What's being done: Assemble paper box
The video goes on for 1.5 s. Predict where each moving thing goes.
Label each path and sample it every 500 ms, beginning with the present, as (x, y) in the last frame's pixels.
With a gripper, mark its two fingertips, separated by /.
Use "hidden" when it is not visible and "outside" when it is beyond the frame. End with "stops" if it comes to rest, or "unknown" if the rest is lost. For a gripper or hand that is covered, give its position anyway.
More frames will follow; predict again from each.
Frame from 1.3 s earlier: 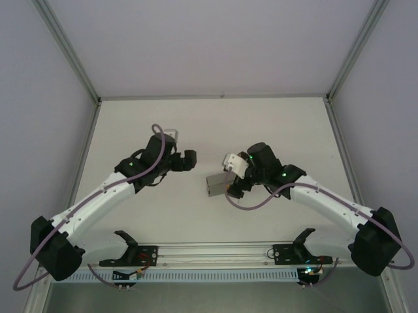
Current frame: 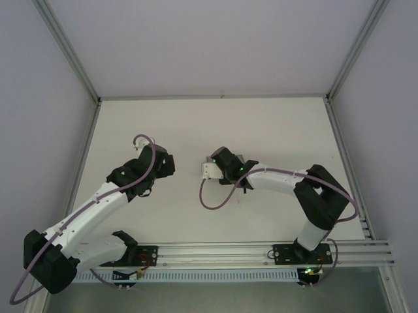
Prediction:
robot's left gripper: (141, 160)/(167, 157) (139, 161)/(164, 158) (119, 153)/(142, 146) (126, 157)/(148, 153)
robot's right gripper: (223, 172)/(223, 158) (221, 197)/(224, 172) (265, 142)/(290, 137) (268, 152)/(290, 150)

